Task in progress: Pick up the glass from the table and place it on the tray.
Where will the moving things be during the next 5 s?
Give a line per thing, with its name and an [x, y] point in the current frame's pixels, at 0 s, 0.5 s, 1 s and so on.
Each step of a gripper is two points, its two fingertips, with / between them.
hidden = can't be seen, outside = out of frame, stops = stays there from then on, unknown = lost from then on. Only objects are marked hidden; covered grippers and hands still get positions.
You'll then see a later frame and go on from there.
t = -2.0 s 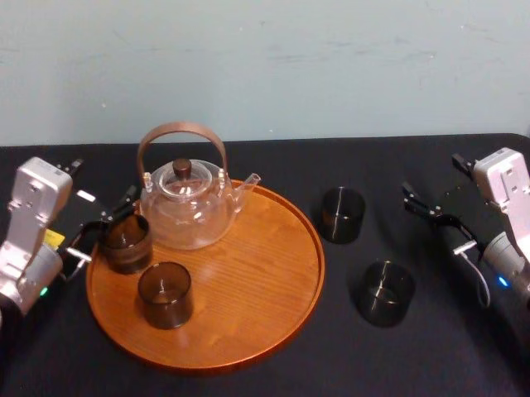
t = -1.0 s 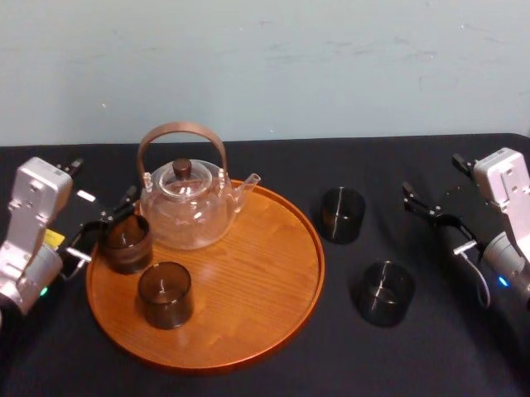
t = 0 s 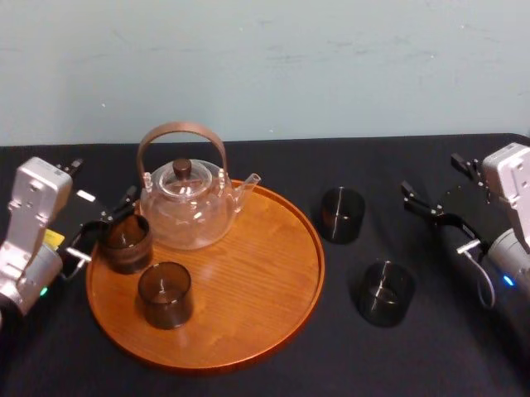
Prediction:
robot's right gripper: [407, 181]/[453, 158] [417, 193]/[462, 169] [429, 229]/[472, 202] [428, 273]/[464, 238] [419, 299]/[450, 261] [402, 315]/[431, 274] [392, 311]/[422, 273] [383, 307]/[412, 273] [372, 300]/[400, 267] [364, 297]/[393, 263] [366, 295]/[391, 265]

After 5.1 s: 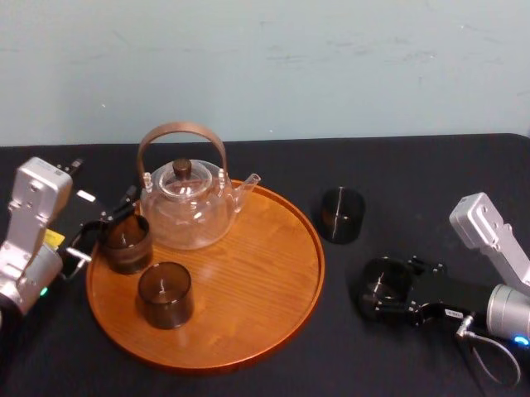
smoky glass cup: [384, 289] [386, 289] [380, 258] [340, 240] [294, 248] [269, 267] [261, 285] [259, 294] [260, 298] stops
robot's right gripper: [366, 295]/[391, 265] [366, 293]/[392, 262] [364, 266]/[388, 232] [319, 248]/[343, 213] [268, 255]/[290, 216] [246, 278]/[266, 239] [242, 298]/[260, 260] [241, 305]/[259, 267] [242, 309]/[260, 271] stops

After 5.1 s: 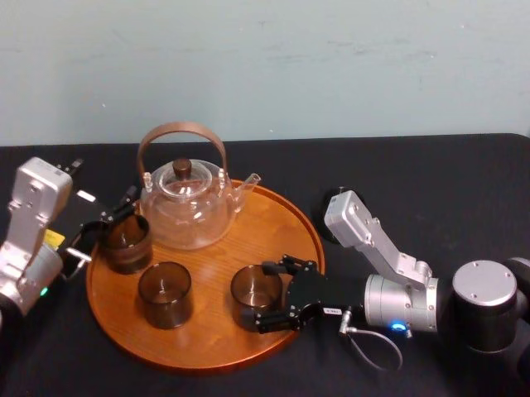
robot's right gripper: [241, 309]/[262, 267] [254, 314]/[273, 271] [294, 316]/[312, 271] [341, 277]/[365, 238] [369, 243]/[402, 217] [364, 235]/[398, 212] [349, 228]/[382, 207] [337, 225]/[370, 204] [331, 218]/[364, 199] [321, 216]/[354, 196] [320, 217]/[353, 196]

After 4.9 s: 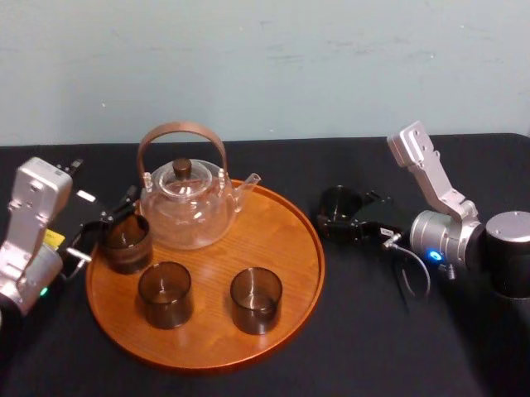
smoky glass cup: [340, 213] [340, 213] [336, 198] [331, 183] [314, 181] [276, 198] [273, 215] [274, 226] [275, 230] stops
robot's right gripper: [320, 217]/[353, 196] [322, 215]/[351, 197] [324, 209]/[354, 191] [329, 174]/[359, 153] [290, 186]/[317, 160] [257, 203]/[283, 176] [255, 222]/[280, 195] [257, 232]/[282, 206] [259, 237]/[284, 211] stops

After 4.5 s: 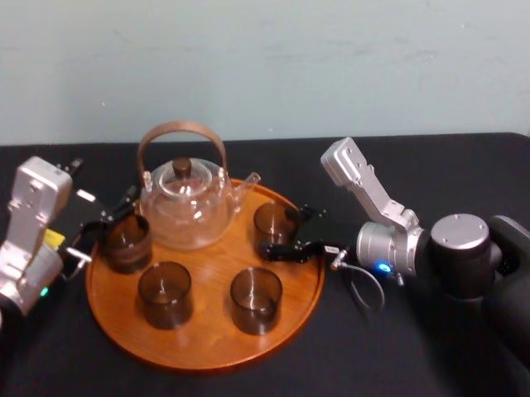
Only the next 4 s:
robot's right gripper: [260, 241]/[286, 214] [259, 241]/[286, 212] [264, 245]/[291, 215] [297, 247]/[322, 215] [340, 223]/[370, 192] [384, 190]/[425, 171] [393, 197]/[435, 181] stops

